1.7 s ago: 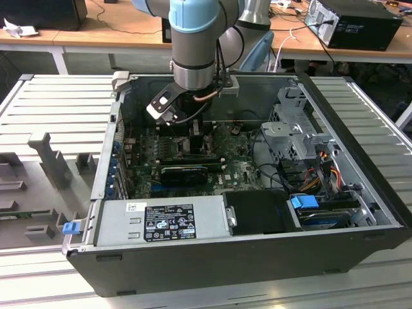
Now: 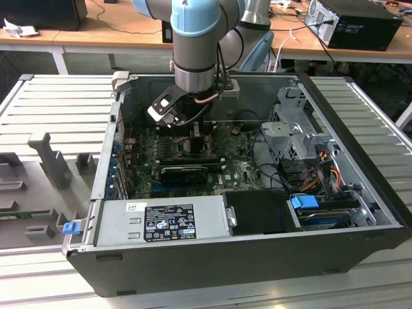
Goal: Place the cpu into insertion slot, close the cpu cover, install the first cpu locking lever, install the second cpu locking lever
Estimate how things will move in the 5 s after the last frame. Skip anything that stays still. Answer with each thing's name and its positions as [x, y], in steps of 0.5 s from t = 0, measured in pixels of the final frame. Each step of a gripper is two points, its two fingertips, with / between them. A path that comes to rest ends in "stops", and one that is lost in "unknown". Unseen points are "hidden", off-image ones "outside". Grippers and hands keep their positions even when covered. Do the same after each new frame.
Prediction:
gripper: [195, 155]/[193, 141] [195, 152]/[193, 137] [195, 149]/[194, 137] [195, 143]/[194, 139] [194, 139]/[194, 139] [194, 139]/[194, 138] [198, 138]/[198, 138] [198, 136]/[198, 136] [199, 136]/[198, 136] stops

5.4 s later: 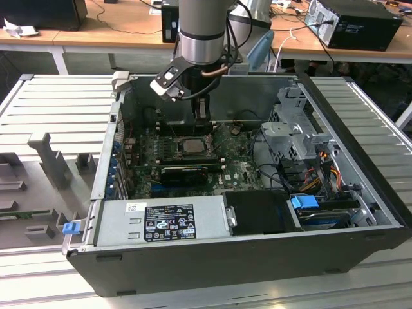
gripper: [199, 132]/[199, 132] [199, 132]/[199, 132] [199, 131]/[199, 131] [199, 130]/[199, 130] [199, 130]/[199, 130] [201, 130]/[201, 130] [201, 130]/[201, 129] [202, 128]/[202, 128] [205, 128]/[205, 128] stops

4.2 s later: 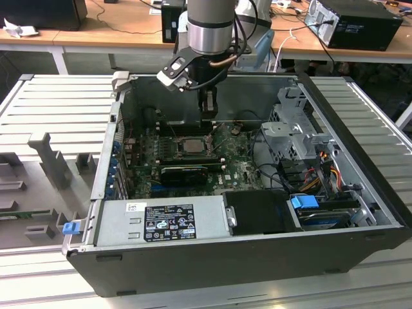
gripper: [205, 128]/[205, 128] [205, 126]/[205, 125] [207, 125]/[207, 125] [213, 124]/[213, 124] [223, 126]/[223, 126] [229, 129]/[229, 129] [237, 131]/[237, 131] [235, 134]/[235, 134] [233, 134]/[233, 134] [231, 134]/[231, 134] [229, 134]/[229, 134]

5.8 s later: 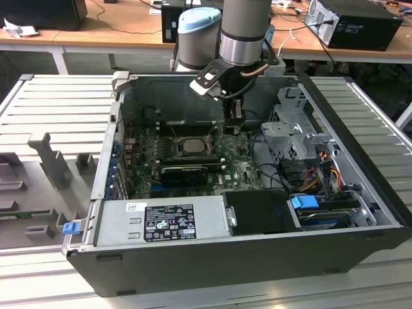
metal CPU socket cover: [214, 136] [213, 136] [211, 135] [210, 135] [209, 135] [209, 135] [207, 135] [203, 138] [200, 142] [196, 145] [194, 146]
gripper: [228, 134]/[228, 134] [226, 134]/[226, 134] [224, 134]/[224, 134] [223, 134]/[223, 134] [222, 134]/[222, 134] [221, 134]/[221, 134] [220, 134]/[220, 134] [219, 134]/[219, 134] [217, 134]/[217, 134] [216, 134]/[216, 134] [213, 134]/[213, 134]

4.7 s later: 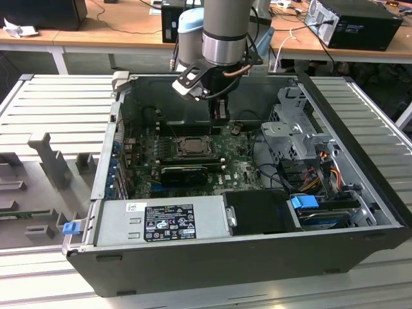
gripper: [214, 134]/[214, 134] [212, 134]/[212, 134] [210, 135]/[210, 135] [206, 140]/[206, 140] [200, 141]/[200, 141] [197, 142]/[197, 141] [196, 142]/[196, 142] [196, 139]/[196, 139] [196, 138]/[196, 138] stops

